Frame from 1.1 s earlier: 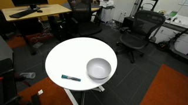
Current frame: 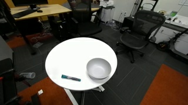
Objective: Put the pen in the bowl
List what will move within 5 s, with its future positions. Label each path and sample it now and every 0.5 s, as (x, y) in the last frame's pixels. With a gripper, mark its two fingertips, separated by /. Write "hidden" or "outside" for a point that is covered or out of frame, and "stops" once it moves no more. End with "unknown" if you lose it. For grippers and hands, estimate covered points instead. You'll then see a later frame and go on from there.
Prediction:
teal and black marker pen: (71, 78) (71, 78) (71, 78) (71, 78) (71, 78) (71, 78) (71, 78) (71, 78) (71, 77) (72, 70) (74, 64)
gripper: (11, 28)/(13, 22) (33, 45)/(39, 35) (49, 57)/(54, 45) (57, 68)/(63, 55) (63, 73)/(69, 62) (66, 78)/(72, 66) (67, 81)/(74, 70) (69, 82)/(74, 72) (71, 80)/(73, 76) (70, 75)/(71, 73) (75, 66)/(76, 64)

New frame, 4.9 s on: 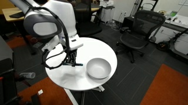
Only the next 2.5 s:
teal and black marker pen: (73, 64) (86, 60) (96, 55) (100, 59) (96, 69) (98, 71)
gripper: (74, 66)/(74, 64) (87, 62)/(87, 59) (97, 57)/(97, 55) (101, 61)/(102, 59) (103, 63)/(103, 58) (103, 64)/(104, 55)

